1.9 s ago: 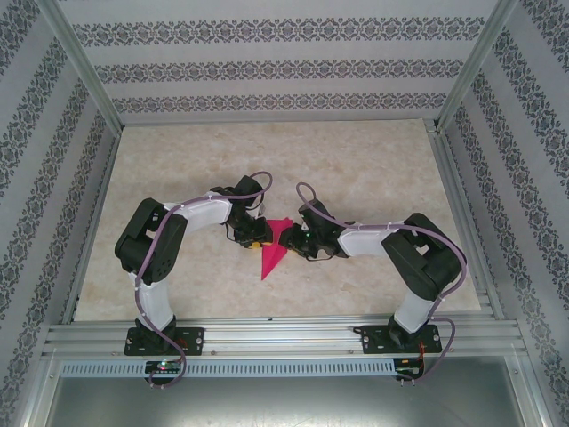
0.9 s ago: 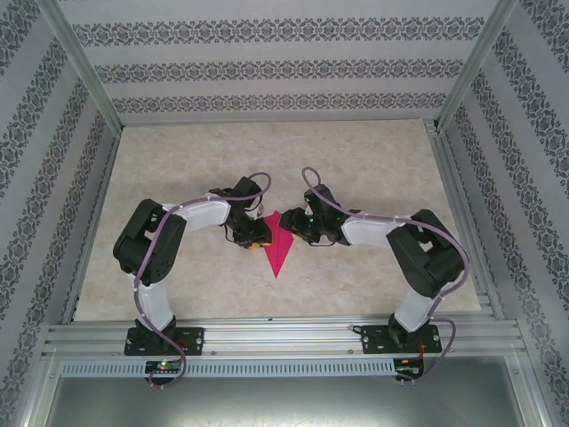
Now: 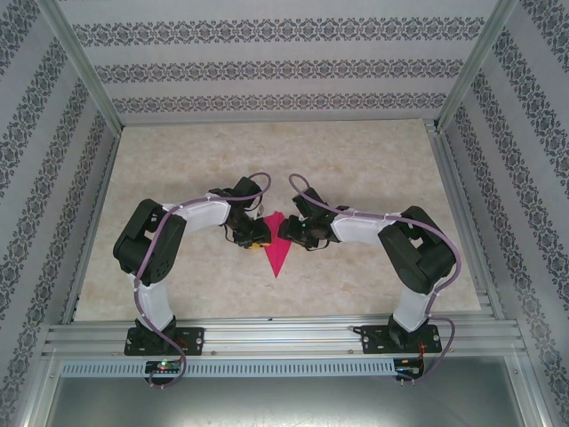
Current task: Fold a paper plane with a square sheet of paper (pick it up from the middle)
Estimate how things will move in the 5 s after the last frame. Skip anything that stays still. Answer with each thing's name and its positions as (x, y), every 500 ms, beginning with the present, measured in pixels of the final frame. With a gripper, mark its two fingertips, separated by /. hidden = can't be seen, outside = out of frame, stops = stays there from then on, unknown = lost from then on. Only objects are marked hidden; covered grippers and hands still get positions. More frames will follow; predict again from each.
red folded paper: (276, 239) (276, 237) (276, 234) (273, 238) (272, 239) (272, 239) (273, 239) (285, 231) (306, 219) (288, 234) (274, 245)
robot's left gripper: (262, 247)/(269, 245) (262, 247)/(269, 246) (262, 247)/(268, 246) (262, 247)/(268, 245) (262, 247)/(268, 245) (262, 247)/(268, 245) (262, 247)/(268, 245) (259, 250)/(265, 248) (220, 229)/(228, 226) (198, 234)/(209, 228) (203, 239)/(216, 232)
robot's right gripper: (281, 236)/(292, 240) (272, 230)/(283, 236) (269, 219)/(279, 226) (273, 236)/(284, 243) (272, 235)/(281, 245) (275, 229)/(283, 239) (273, 230)/(278, 234) (275, 233)/(275, 233) (318, 203)/(320, 203) (284, 232)/(288, 231) (266, 230)/(281, 230)

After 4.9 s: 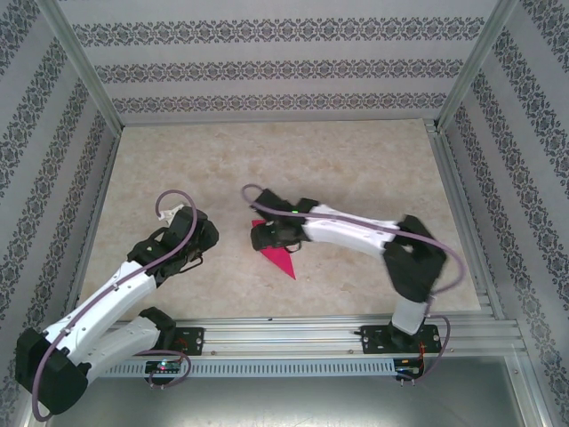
robot's left gripper: (198, 238)/(211, 230) (229, 245)/(243, 240) (244, 250)/(257, 244) (253, 247)/(266, 240) (258, 242)/(268, 236) (260, 241)/(270, 234) (264, 237)/(270, 232) stops
robot's right gripper: (260, 241)/(279, 238) (269, 232)/(274, 233) (277, 236)/(280, 238) (279, 234)/(282, 236) (278, 234)/(281, 237) (277, 235)/(281, 238) (277, 234)/(281, 237) (284, 230)/(292, 234) (277, 255)/(289, 250) (270, 268)/(279, 259) (276, 261)/(280, 258)

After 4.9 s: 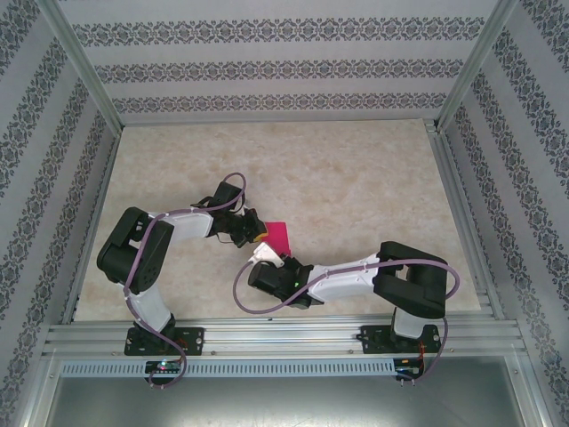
robot's left gripper: (266, 234)/(267, 234) (265, 234)/(266, 233) (247, 229)/(257, 222) (246, 238)/(260, 227) (260, 232)/(268, 225) (266, 232)/(266, 231) (266, 232)/(266, 232) (263, 233)/(267, 230) (243, 222)/(255, 214) (246, 235)/(260, 225) (257, 232)/(266, 226)

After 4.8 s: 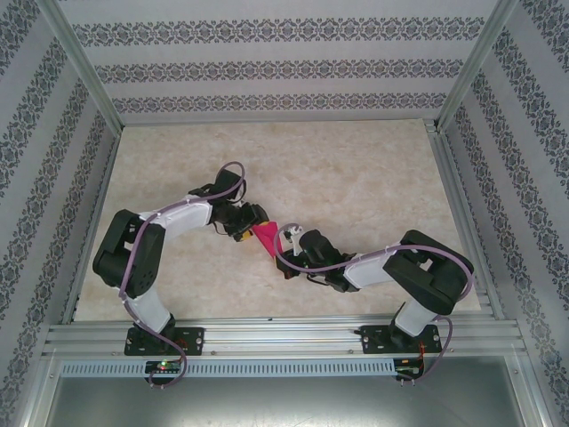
robot's left gripper: (252, 234)/(266, 224) (257, 234)/(263, 231) (260, 233)/(261, 232) (260, 234)/(261, 233) (243, 227)/(256, 220) (239, 236)/(250, 229) (249, 238)/(257, 233) (267, 236)/(274, 232) (270, 240)/(278, 236) (271, 238)/(281, 233) (266, 232)/(276, 226)

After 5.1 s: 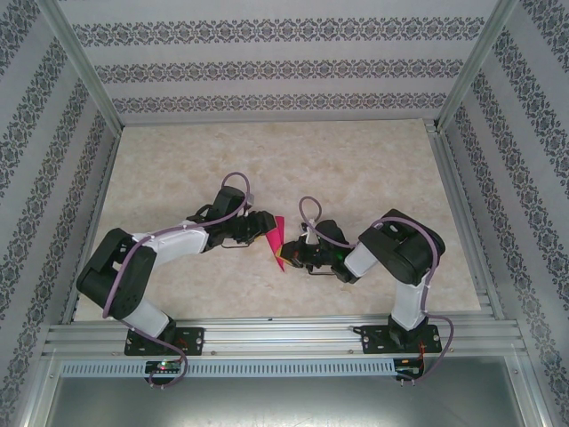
robot's left gripper: (266, 232)/(276, 226) (275, 236)/(285, 230) stops
robot's right gripper: (278, 254)/(278, 254) (278, 251)/(278, 251) (278, 250)/(279, 251) (283, 253)/(285, 255) (279, 256)/(283, 258) (276, 263)/(284, 265) (291, 265)/(298, 265) (287, 252)/(296, 254) (282, 256)/(286, 258) (282, 256)/(286, 258) (284, 267)/(287, 268)

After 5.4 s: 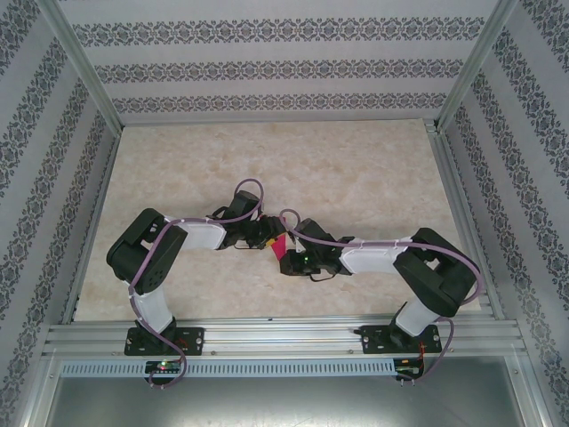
robot's right gripper: (282, 268)/(286, 268) (281, 253)/(288, 255) (281, 259)/(282, 260) (278, 264)/(281, 264) (276, 271)/(284, 272) (284, 272)/(288, 271) (290, 272)/(297, 270) (290, 258)/(295, 260) (287, 263)/(288, 263) (282, 269)/(283, 270) (286, 276)/(289, 276)

